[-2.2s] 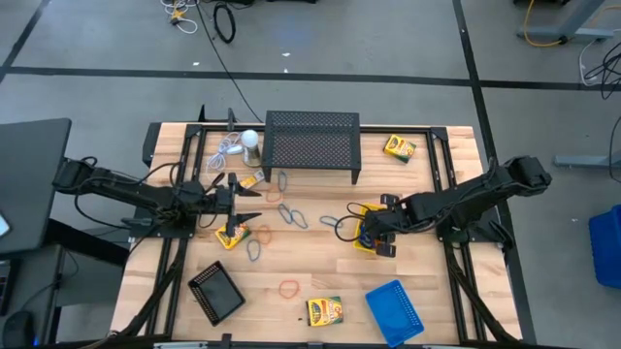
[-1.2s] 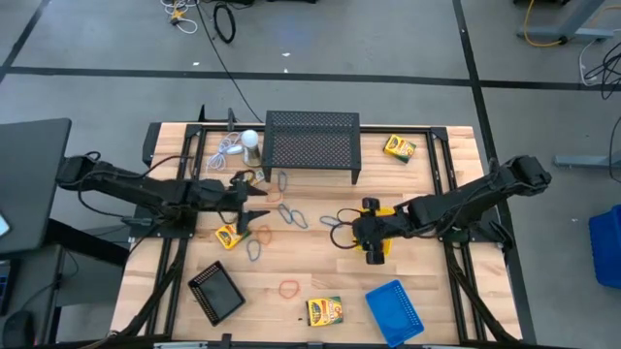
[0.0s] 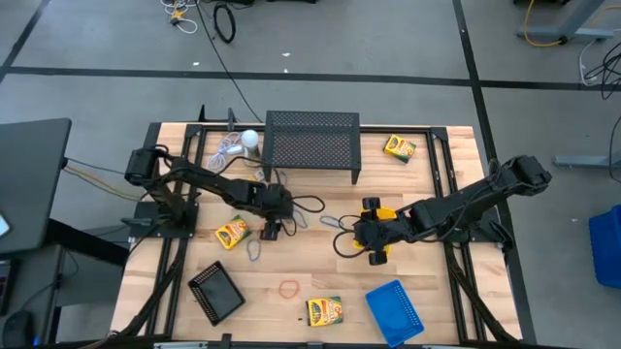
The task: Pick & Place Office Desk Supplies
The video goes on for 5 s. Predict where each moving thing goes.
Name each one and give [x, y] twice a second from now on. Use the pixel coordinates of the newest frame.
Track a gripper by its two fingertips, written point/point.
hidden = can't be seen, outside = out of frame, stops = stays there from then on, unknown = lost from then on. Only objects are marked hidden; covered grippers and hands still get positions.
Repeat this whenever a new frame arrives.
robot's left gripper: [285, 210]/[283, 225] [285, 214]/[285, 216] [286, 230]/[286, 230] [270, 252]/[270, 252] [245, 271]/[245, 271] [219, 296]/[219, 296] [227, 309]/[227, 309] [238, 307]/[236, 313] [253, 288]/[251, 296] [274, 251]/[271, 258] [289, 218]/[288, 225]
robot's right gripper: [354, 238]/[353, 226] [354, 238]/[353, 226] [354, 238]/[353, 225] [353, 240]/[351, 227] [351, 243]/[350, 230] [349, 244]/[347, 231] [348, 246]/[346, 233] [346, 247]/[343, 234] [340, 249]/[338, 235] [332, 241]/[330, 228] [328, 230]/[326, 218]

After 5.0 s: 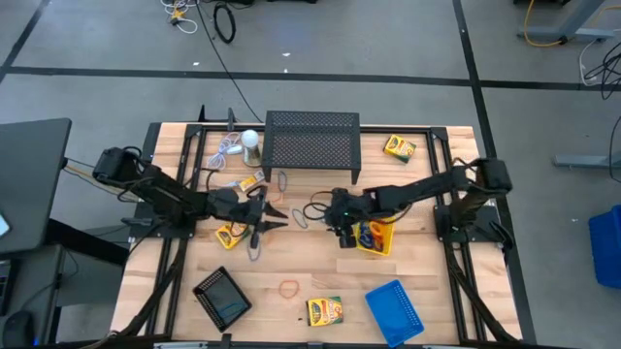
blue rubber band: [331, 222] hidden hidden [306, 222] [299, 221] [293, 220] [289, 220] [292, 227] [288, 242] [261, 272] [235, 287]
robot's left gripper: [289, 218]/[288, 225] [289, 212]/[289, 219] [289, 213]/[289, 219] [290, 214]/[289, 221] [290, 208]/[289, 223] [291, 208]/[288, 226] [294, 218]/[293, 224] [291, 231]/[291, 232] [289, 243]/[289, 243] [261, 273]/[261, 273] [238, 280]/[238, 280]
robot's right gripper: [328, 230]/[326, 218] [330, 228]/[328, 218] [327, 226]/[327, 226] [312, 224]/[312, 224] [298, 216]/[298, 216] [289, 218]/[289, 218] [288, 220]/[288, 220] [291, 229]/[291, 225] [302, 240]/[300, 225] [308, 248]/[306, 235] [308, 242]/[305, 229]

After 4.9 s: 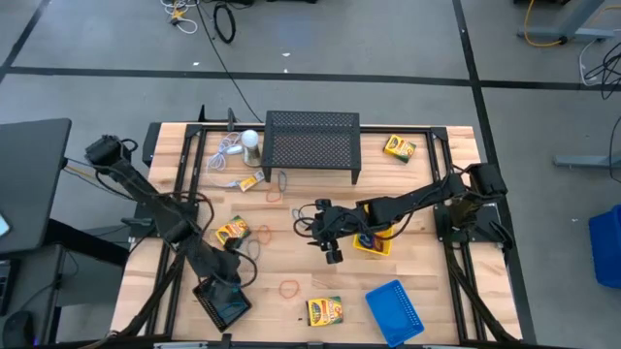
robot's left gripper: [240, 282]/[240, 282] [238, 278]/[236, 285] [241, 274]/[238, 284] [250, 255]/[249, 264] [256, 253]/[255, 261] [260, 255]/[260, 262] [259, 258]/[259, 258] [241, 274]/[241, 274] [229, 298]/[229, 299] [229, 300]/[227, 314] [259, 274]/[258, 289]
robot's right gripper: [308, 243]/[306, 231] [309, 236]/[307, 224] [307, 232]/[305, 219] [308, 232]/[305, 219] [311, 232]/[309, 220] [312, 230]/[310, 218] [313, 230]/[311, 218] [313, 230]/[311, 218] [312, 230]/[309, 218] [312, 230]/[309, 218] [306, 234]/[303, 222]

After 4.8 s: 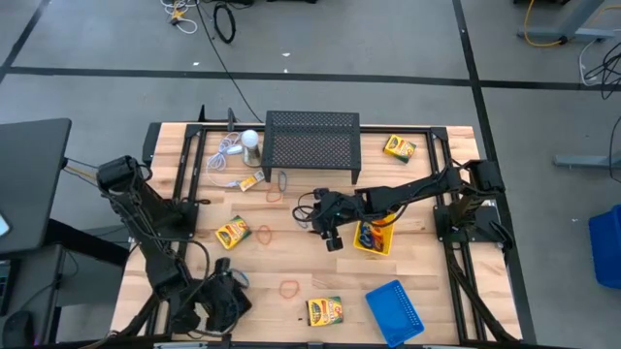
blue rubber band: [300, 219] [300, 219] [300, 219] hidden hidden hidden [283, 239] [281, 235] [279, 235] [278, 236] [260, 257]
robot's left gripper: [248, 288]/[246, 304] [286, 275]/[283, 290] [298, 234]/[295, 248] [276, 208]/[275, 223] [269, 200]/[269, 214] [268, 205]/[267, 220] [268, 222]/[264, 237] [280, 229]/[275, 243] [286, 231]/[283, 242] [284, 239]/[284, 239] [278, 248]/[278, 248]
robot's right gripper: [308, 232]/[305, 220] [306, 236]/[303, 225] [304, 234]/[301, 223] [301, 232]/[298, 221] [300, 231]/[300, 230] [293, 248]/[293, 248] [286, 243]/[286, 243] [284, 237]/[284, 237] [284, 237]/[284, 237] [285, 239]/[285, 237] [289, 249]/[284, 233]

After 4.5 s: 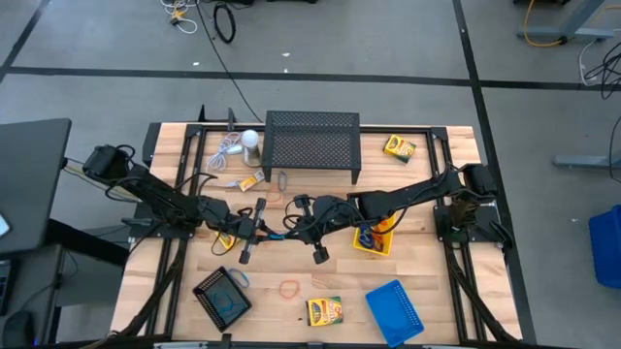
blue rubber band: [278, 236] [260, 257] [243, 278] [225, 299] [225, 296] [224, 293] hidden [222, 292] stops
robot's left gripper: [284, 239]/[284, 239] [278, 248]/[278, 248] [246, 279]/[246, 279] [225, 299]/[225, 299] [232, 291]/[230, 299] [228, 292]/[224, 305] [230, 286]/[227, 300] [249, 251]/[250, 266] [264, 232]/[265, 245] [268, 238]/[270, 249] [269, 240]/[269, 240]
robot's right gripper: [285, 239]/[285, 237] [289, 249]/[284, 233] [298, 247]/[293, 233] [301, 247]/[295, 233] [302, 247]/[297, 233] [303, 247]/[298, 233] [301, 248]/[296, 234] [298, 252]/[293, 239] [303, 250]/[298, 237] [306, 248]/[301, 235] [306, 245]/[301, 232]

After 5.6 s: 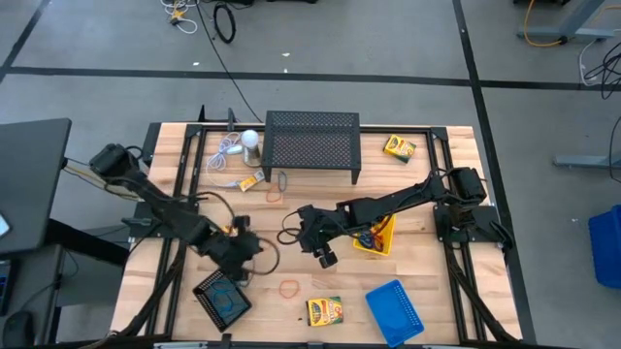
orange rubber band: [263, 246] [229, 288] [221, 302] [231, 301] [233, 304] stops
robot's left gripper: [263, 250]/[263, 250] [225, 294]/[225, 294] [217, 312]/[217, 312] [228, 304]/[226, 309] [242, 286]/[239, 298] [263, 260]/[261, 273] [270, 229]/[269, 241] stops
robot's right gripper: [302, 252]/[296, 239] [296, 254]/[290, 241] [296, 255]/[290, 242] [302, 267]/[294, 254] [306, 271]/[298, 259] [307, 289]/[298, 278] [304, 294]/[294, 284] [300, 292]/[292, 285] [300, 297]/[293, 291] [295, 294]/[295, 294] [285, 291]/[285, 291]

